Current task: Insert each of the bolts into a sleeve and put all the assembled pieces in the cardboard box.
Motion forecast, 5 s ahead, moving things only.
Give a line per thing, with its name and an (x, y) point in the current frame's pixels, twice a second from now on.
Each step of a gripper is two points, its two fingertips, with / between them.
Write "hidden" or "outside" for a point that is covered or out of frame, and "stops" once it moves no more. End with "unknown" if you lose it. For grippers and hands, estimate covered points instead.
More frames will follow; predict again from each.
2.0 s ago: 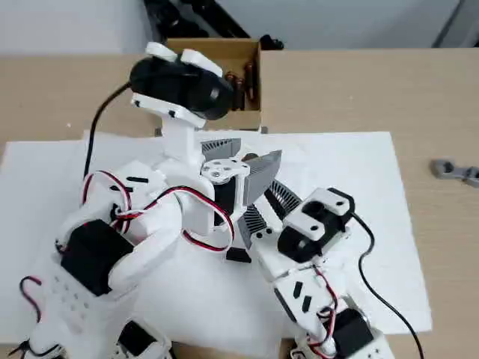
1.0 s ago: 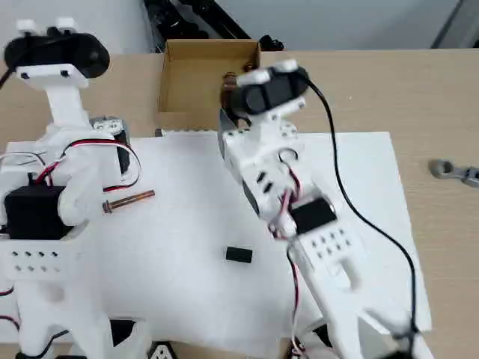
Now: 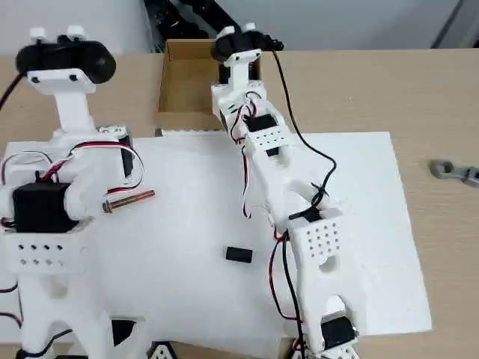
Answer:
copper bolt: hidden (211, 92) (180, 110) (180, 110) (180, 110) (180, 110) (180, 110) hidden hidden (180, 110) (180, 110)
black sleeve: hidden (209, 95) (180, 110) (180, 110) (180, 110) (180, 110) (180, 110) hidden hidden hidden hidden
copper bolt: (129, 200) (129, 200) (129, 200) (129, 200) (129, 201) (131, 203) (133, 200) (138, 177) (143, 163) (153, 182) (157, 189)
left gripper: (106, 128)/(117, 129) (108, 131)/(119, 132) (113, 156)/(125, 157) (111, 184)/(123, 189) (110, 188)/(122, 199) (114, 194)/(125, 212) (119, 195)/(127, 217) (122, 173)/(129, 193) (127, 156)/(132, 173) (137, 159)/(143, 173) (140, 168)/(150, 173)
right gripper: (218, 87)/(233, 82) (212, 87)/(237, 79) (220, 82)/(243, 75) (252, 79)/(272, 74) (274, 108)/(291, 104) (281, 146)/(294, 139) (286, 176)/(296, 167) (286, 179)/(295, 170) (286, 180)/(295, 171) (285, 174)/(294, 165) (285, 176)/(293, 167)

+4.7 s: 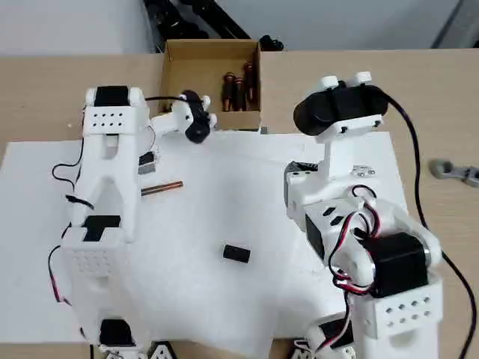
copper bolt: (157, 189) (157, 189) (157, 189) (157, 189) (157, 189) (156, 189) (148, 188) (142, 189) (133, 132) (112, 100) (95, 134)
left gripper: (141, 161)/(147, 173) (139, 173)/(152, 174) (137, 185)/(156, 175) (141, 197)/(170, 168) (135, 199)/(166, 159) (139, 209)/(166, 174) (139, 201)/(153, 183) (135, 193)/(144, 184) (126, 134)/(138, 131) (105, 107)/(120, 107) (88, 140)/(106, 141)
right gripper: (285, 171)/(294, 162) (284, 179)/(293, 171) (284, 186)/(292, 179) (288, 195)/(297, 188) (290, 199)/(299, 191) (290, 199)/(298, 191) (290, 199)/(298, 191) (290, 202)/(298, 194) (288, 210)/(297, 203) (260, 228)/(272, 219) (226, 256)/(241, 241)

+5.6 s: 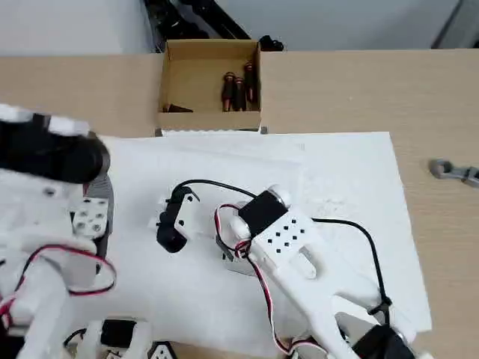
copper bolt: (90, 148) (85, 154) (85, 154) (85, 154) (85, 154) (85, 154) (85, 154) (85, 154) (94, 137) (95, 127) (96, 117)
black sleeve: (236, 255) hidden hidden hidden hidden hidden hidden hidden hidden hidden (262, 194)
white paper sheet: (177, 245) (177, 245) (177, 245) (177, 245) (177, 245) (177, 245) (182, 245) (187, 245) stops
left gripper: (84, 158)/(102, 160) (80, 167)/(98, 170) (80, 167)/(98, 170) (80, 167)/(98, 170) (80, 167)/(98, 170) (80, 167)/(98, 170) (80, 167)/(98, 170) (80, 167)/(98, 170) (90, 146)/(108, 149) (91, 135)/(109, 137) (93, 123)/(111, 126)
right gripper: (228, 260)/(242, 242) (228, 260)/(242, 242) (229, 263)/(243, 243) (231, 266)/(243, 244) (232, 268)/(243, 245) (226, 266)/(236, 248) (228, 266)/(238, 249) (231, 267)/(239, 251) (252, 218)/(267, 206) (250, 208)/(269, 198) (247, 199)/(271, 189)

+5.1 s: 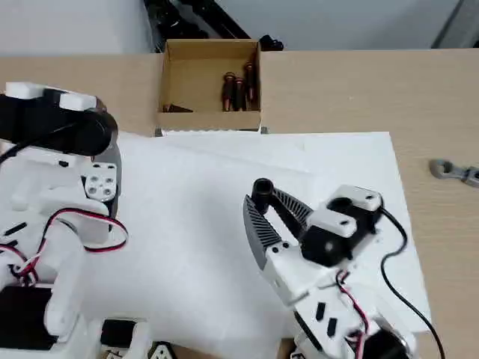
copper bolt: (97, 115) (115, 93) (157, 99) (193, 113) (210, 122) (213, 125) (221, 131) (224, 133) (226, 135) (228, 137) (231, 139)
black sleeve: (262, 194) (231, 194) (219, 192) (219, 192) (221, 191) (226, 184) (231, 181) (234, 179) hidden hidden hidden
left gripper: (93, 121)/(111, 123) (111, 100)/(130, 101) (151, 104)/(172, 106) (186, 116)/(207, 120) (204, 126)/(223, 131) (207, 129)/(227, 134) (215, 134)/(235, 138) (218, 135)/(237, 139) (220, 136)/(239, 141) (222, 140)/(241, 144) (224, 142)/(242, 147)
right gripper: (247, 197)/(272, 188) (217, 196)/(240, 186) (206, 194)/(228, 183) (206, 194)/(228, 182) (208, 192)/(229, 180) (213, 187)/(235, 175) (218, 184)/(239, 172) (221, 182)/(242, 170) stops

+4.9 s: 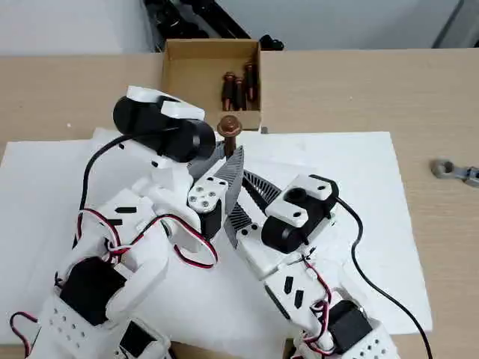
copper bolt: (230, 139) (232, 156) (233, 177) (228, 132) (222, 86) hidden hidden hidden (201, 108) stops
black sleeve: hidden hidden (234, 182) (228, 138) (222, 93) hidden hidden hidden (202, 108) stops
left gripper: (224, 142)/(242, 147) (221, 151)/(247, 162) (217, 162)/(254, 180) (156, 157)/(180, 168) (94, 152)/(107, 156) (91, 157)/(104, 160) (90, 164)/(102, 166) (92, 170)/(103, 172) (92, 170)/(103, 173) (94, 185)/(105, 187) (100, 204)/(111, 207)
right gripper: (222, 182)/(243, 171) (221, 181)/(244, 171) (219, 180)/(244, 171) (215, 138)/(238, 129) (211, 96)/(231, 88) (209, 93)/(228, 85) (208, 90)/(225, 83) (211, 89)/(230, 82) (211, 85)/(234, 77) (221, 81)/(242, 74) (248, 98)/(263, 92)

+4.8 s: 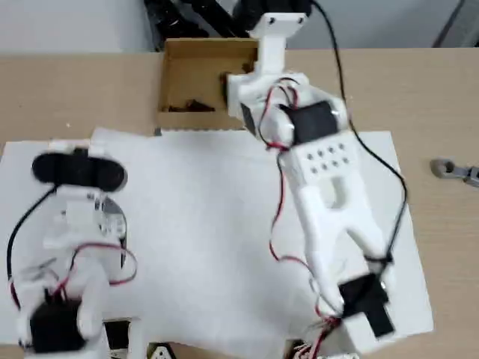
left gripper: (96, 195)/(107, 197) (107, 218)/(118, 221) (112, 220)/(123, 223) (106, 220)/(116, 222) (85, 226)/(96, 228) (91, 236)/(102, 236) stops
right gripper: (229, 79)/(248, 73) (277, 128)/(287, 122) (302, 201)/(309, 197) (308, 222)/(315, 218) (305, 237)/(312, 232) (312, 243)/(321, 236) (311, 247)/(320, 241) stops

